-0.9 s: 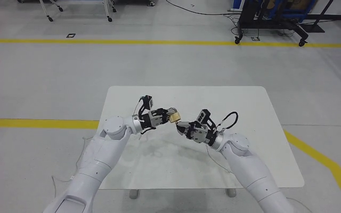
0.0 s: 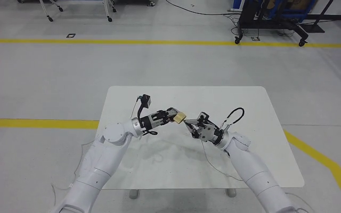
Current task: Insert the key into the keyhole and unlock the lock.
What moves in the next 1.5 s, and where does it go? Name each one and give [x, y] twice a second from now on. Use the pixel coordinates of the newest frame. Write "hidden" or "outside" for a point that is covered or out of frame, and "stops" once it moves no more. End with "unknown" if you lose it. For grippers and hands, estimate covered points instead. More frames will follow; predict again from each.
brass padlock: [179, 117] [175, 115] [180, 125] [183, 135]
small silver key: [184, 121] [179, 121] [185, 130] [185, 141]
robot's left gripper: [174, 112] [171, 109] [176, 120] [181, 128]
robot's right gripper: [188, 122] [187, 125] [227, 115] [226, 114]

